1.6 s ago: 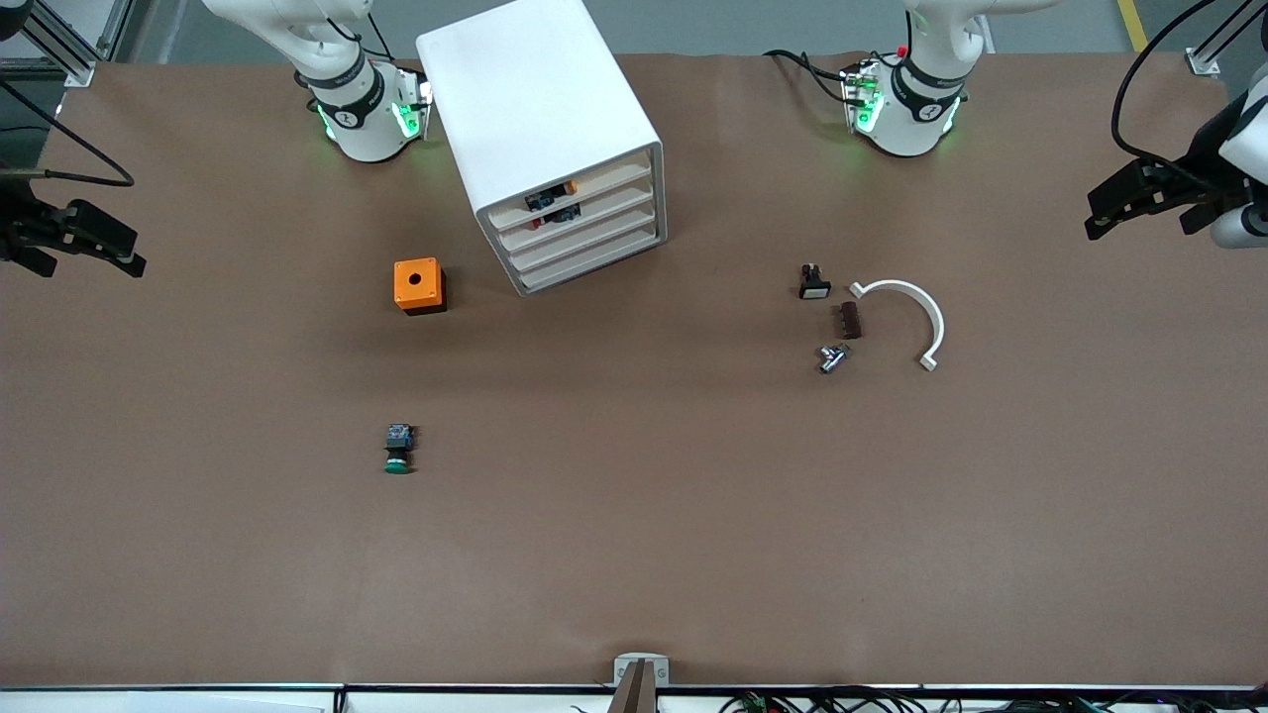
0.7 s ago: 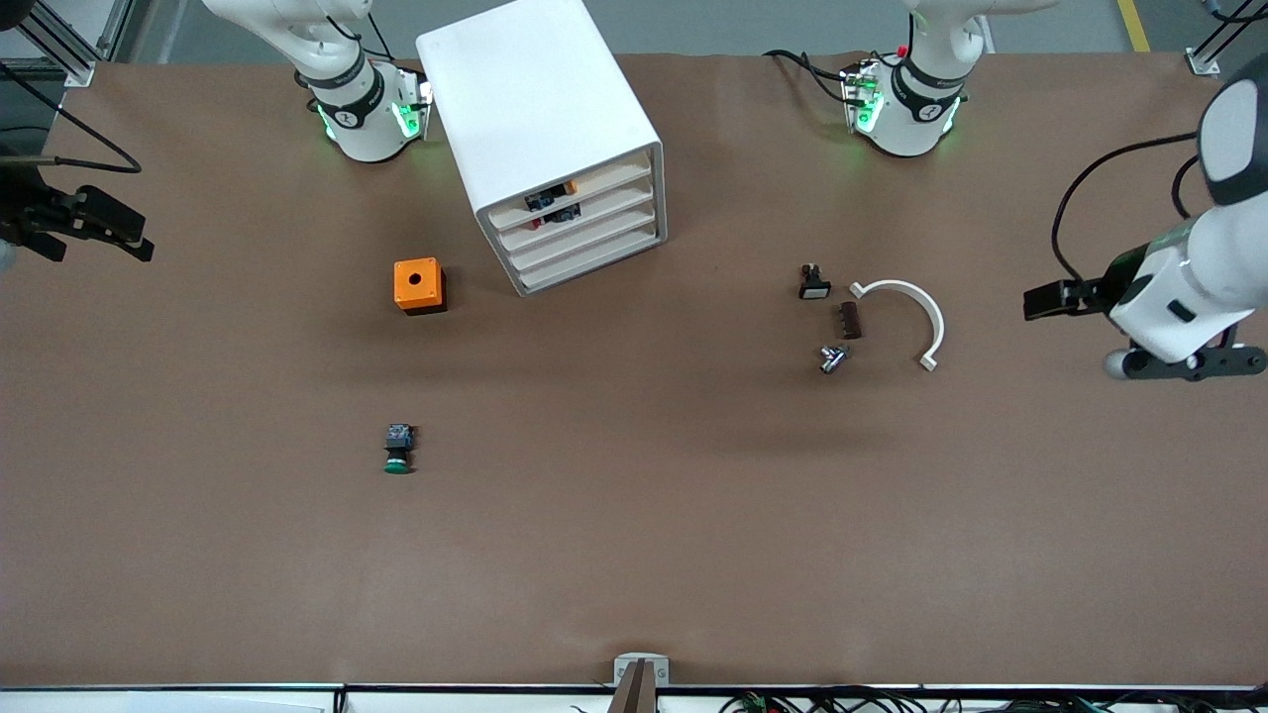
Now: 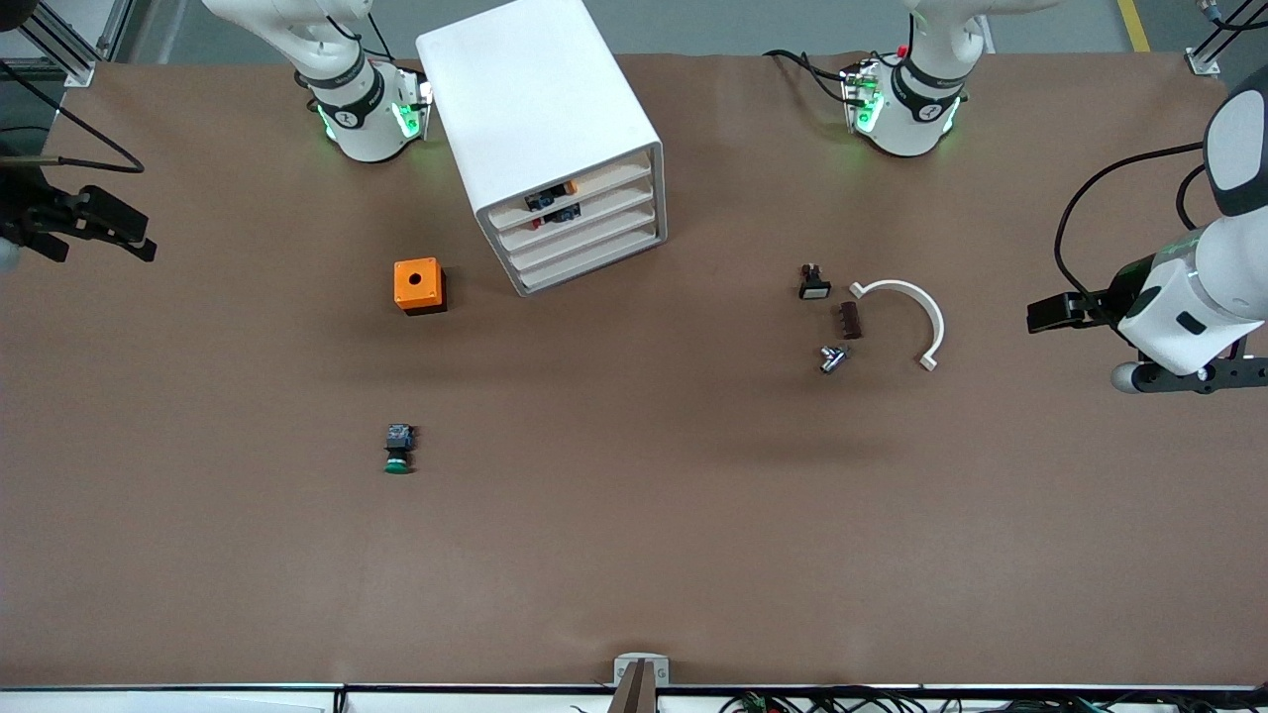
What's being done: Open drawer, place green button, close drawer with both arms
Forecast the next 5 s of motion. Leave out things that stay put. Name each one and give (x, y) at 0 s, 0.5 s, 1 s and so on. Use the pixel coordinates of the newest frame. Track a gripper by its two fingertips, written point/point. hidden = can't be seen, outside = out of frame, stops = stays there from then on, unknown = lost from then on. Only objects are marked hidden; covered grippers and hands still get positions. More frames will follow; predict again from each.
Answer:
robot's left gripper: (1033, 326)/(1107, 321) (1033, 326)/(1107, 316) (997, 333)/(1061, 305) (927, 347)/(971, 299) (842, 352)/(866, 293) (816, 336)/(830, 277) (765, 322)/(776, 271) (720, 301)/(728, 257) (671, 268)/(674, 235) (634, 254)/(633, 228) (620, 238)/(617, 216)
robot's right gripper: (69, 255)/(151, 254) (79, 257)/(161, 254) (87, 252)/(169, 249) (83, 256)/(165, 253) (129, 294)/(203, 289) (179, 339)/(243, 335) (217, 394)/(277, 392) (268, 430)/(323, 430) (316, 443)/(368, 446) (358, 442)/(407, 449) (376, 429)/(418, 436)

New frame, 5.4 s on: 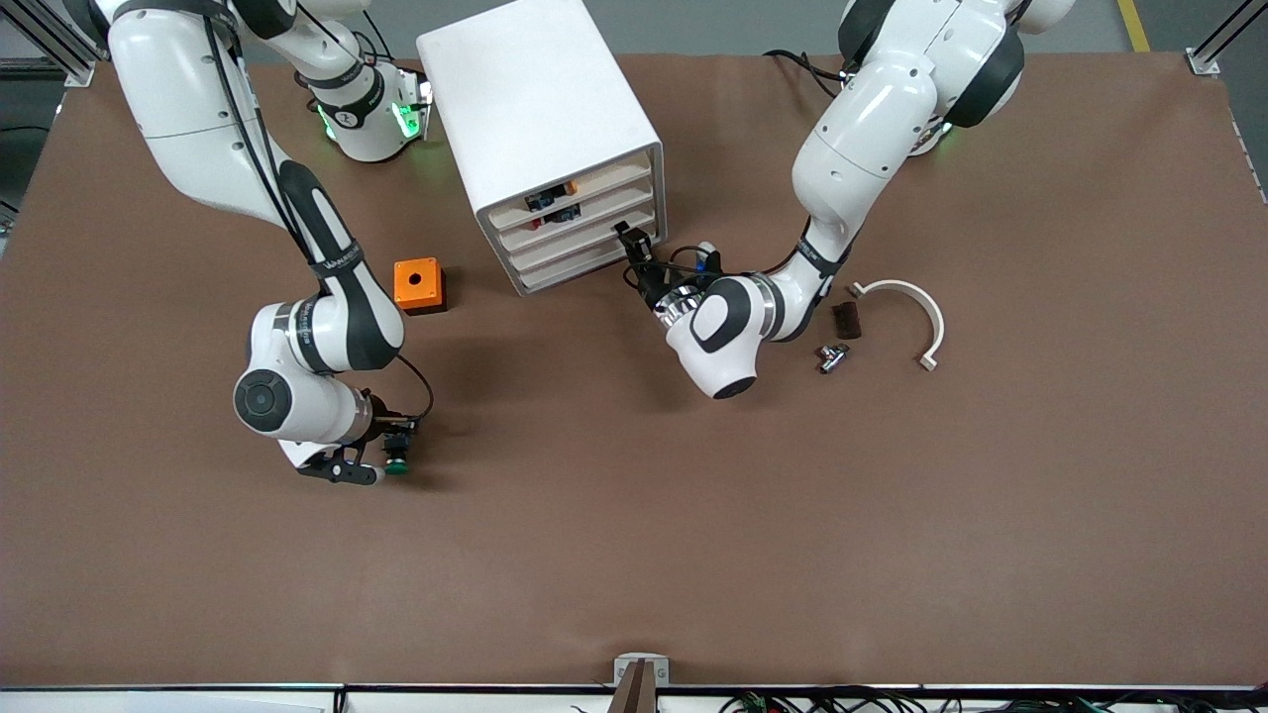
green push button: (396, 452) (394, 456) (389, 455) (387, 434) (427, 393) (500, 352) (572, 303) (589, 301) stops
white drawer: (565, 200) (574, 220) (591, 260) stops
robot's left gripper: (618, 229)/(616, 222) (631, 262)/(630, 257) (644, 308)/(643, 300) (666, 344)/(661, 309) (753, 374)/(753, 332) (789, 392)/(795, 336) (851, 400)/(868, 337) (877, 393)/(904, 330) (880, 384)/(919, 326) (811, 396)/(861, 352) (689, 408)/(743, 385)
robot's right gripper: (388, 423)/(412, 426) (387, 431)/(407, 433) (384, 427)/(404, 431) (371, 401)/(392, 409) (434, 352)/(454, 367) (517, 313)/(531, 333) (591, 275)/(600, 295) (611, 275)/(620, 295) (595, 265)/(615, 309) (527, 316)/(556, 365) (383, 359)/(430, 400)

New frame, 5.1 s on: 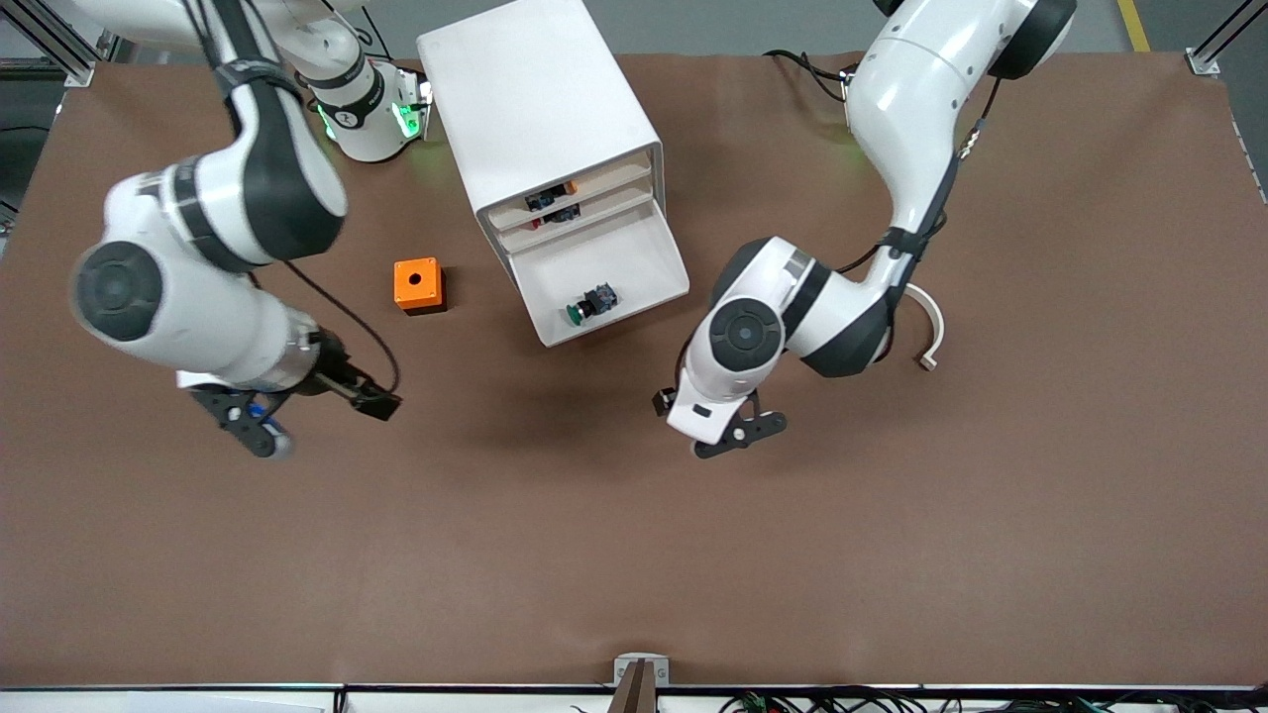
green push button: (590, 305) (590, 304) (586, 299) hidden hidden hidden (563, 238) stops
white drawer: (592, 261) (592, 261) (588, 254) (571, 215) (565, 200) stops
robot's left gripper: (670, 405)/(724, 386) (622, 358)/(673, 346) (596, 326)/(646, 316) (571, 290)/(620, 278) (558, 263)/(607, 251) (564, 274)/(612, 259) (655, 383)/(703, 357) (735, 386)/(788, 353) (851, 407)/(906, 369) (1006, 368)/(1075, 338) (1123, 254)/(1211, 231)
robot's right gripper: (342, 363)/(390, 402) (191, 348)/(246, 377) (84, 287)/(158, 300) (50, 252)/(129, 262) (63, 254)/(140, 263) (69, 254)/(146, 263) (69, 252)/(146, 261) (70, 240)/(146, 249) stops

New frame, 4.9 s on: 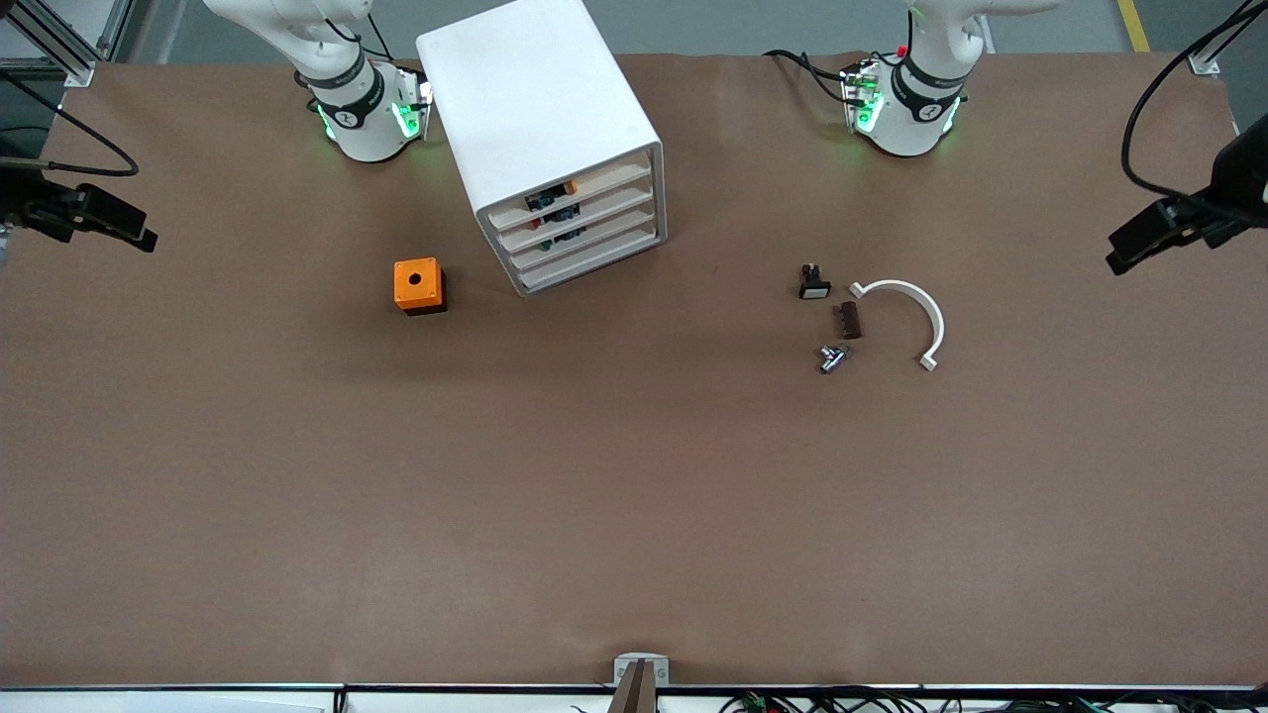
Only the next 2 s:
robot's left gripper: (1115, 267)/(1201, 242) (1126, 239)/(1212, 215) (1109, 264)/(1189, 243) (1092, 265)/(1173, 246) (1059, 262)/(1140, 246)

